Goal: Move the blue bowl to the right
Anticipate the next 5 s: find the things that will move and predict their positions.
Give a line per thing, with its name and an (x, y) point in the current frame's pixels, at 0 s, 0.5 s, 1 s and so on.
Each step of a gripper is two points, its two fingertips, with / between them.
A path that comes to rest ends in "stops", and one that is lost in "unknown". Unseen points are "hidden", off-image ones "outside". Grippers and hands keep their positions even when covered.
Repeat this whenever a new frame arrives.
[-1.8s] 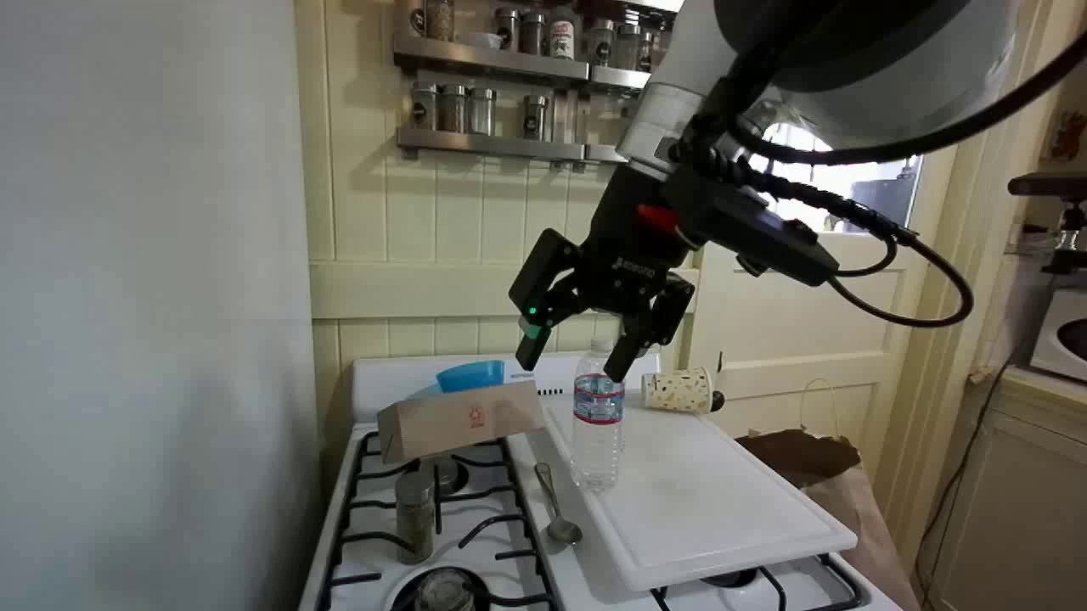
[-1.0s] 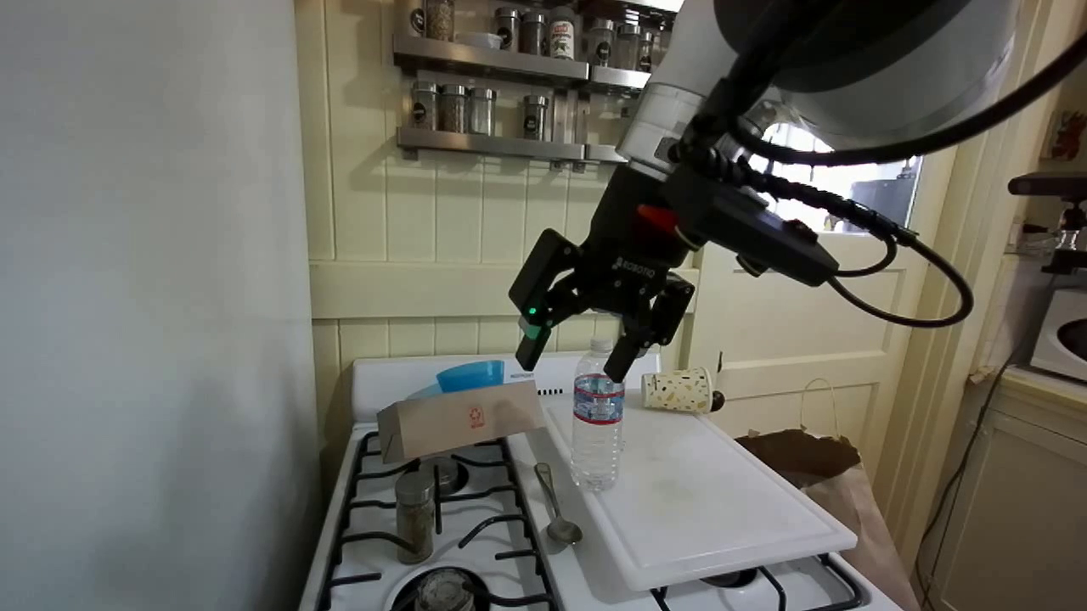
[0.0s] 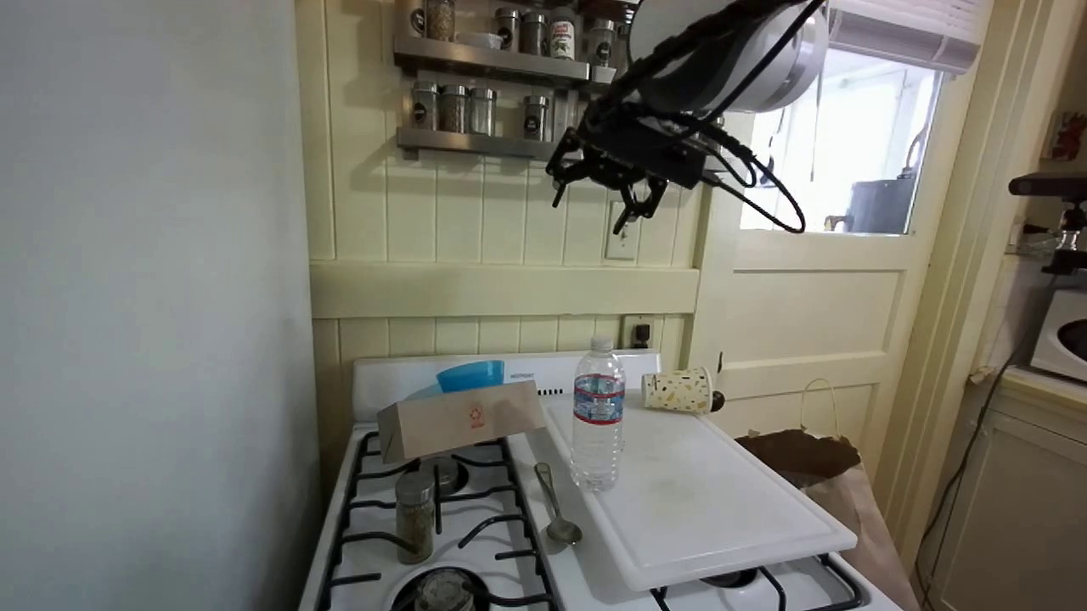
blue bowl: (470, 380) (470, 380) (470, 380) (470, 380) (470, 380) (470, 380) (470, 380) (468, 380) (453, 362) (439, 346) (441, 335)
gripper: (613, 230)/(557, 207) (601, 252)/(551, 232) (603, 257)/(553, 238) (562, 297)/(519, 285) (553, 305)/(514, 293) (521, 355)/(478, 345) (509, 374)/(472, 367) (496, 374)/(484, 373) (485, 361)/(483, 361) (460, 340)/(459, 339) (461, 344)/(460, 343)

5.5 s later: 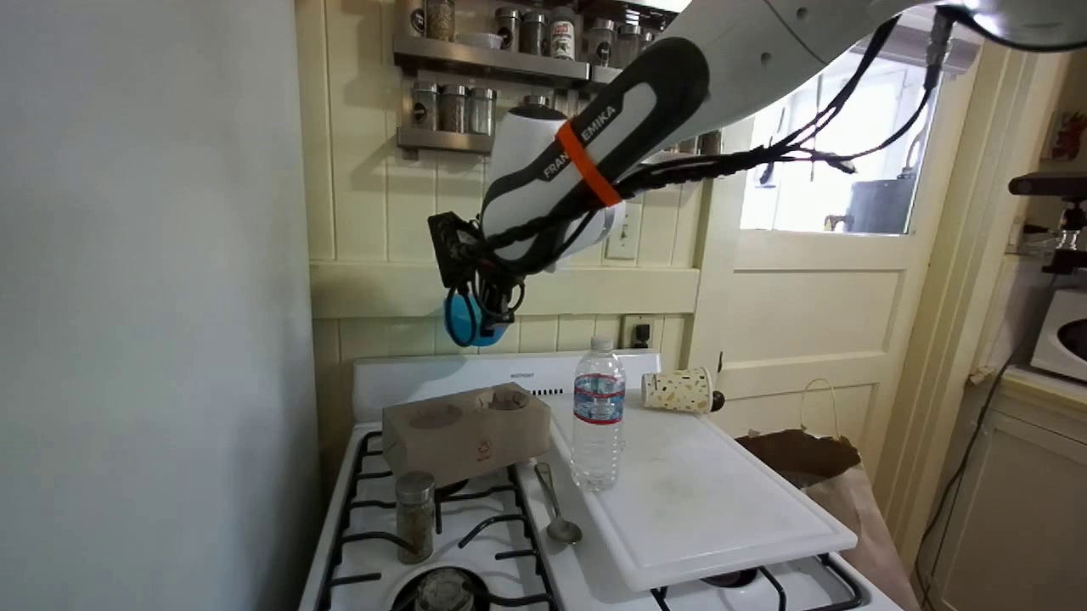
blue bowl: (474, 317) (545, 293) (605, 286) (662, 355) (685, 392) (696, 404) (710, 417) (719, 419) (694, 397) (680, 406) (678, 425)
gripper: (486, 335)/(485, 333) (552, 322)/(552, 321) (610, 296)/(610, 295) (683, 386)/(682, 384) (696, 402)/(695, 400) (716, 422)/(715, 421) (719, 430)/(718, 428) (750, 429)/(748, 427) (723, 408)/(722, 406) (712, 416)/(710, 414) (710, 444)/(705, 440)

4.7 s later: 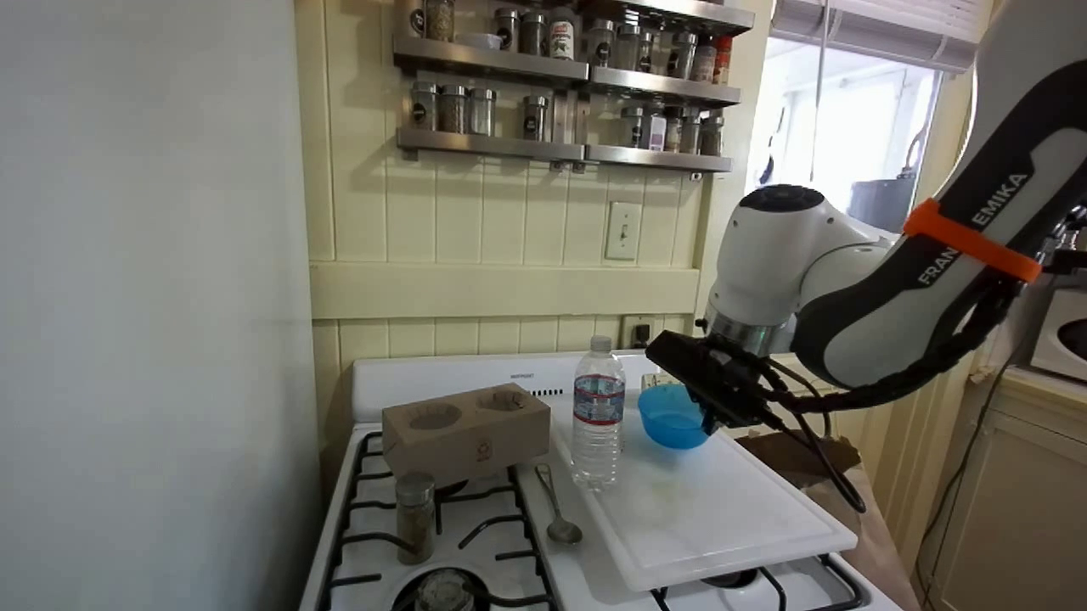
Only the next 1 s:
gripper: (708, 430)/(707, 429) (718, 451)/(698, 437) (726, 410)/(684, 370)

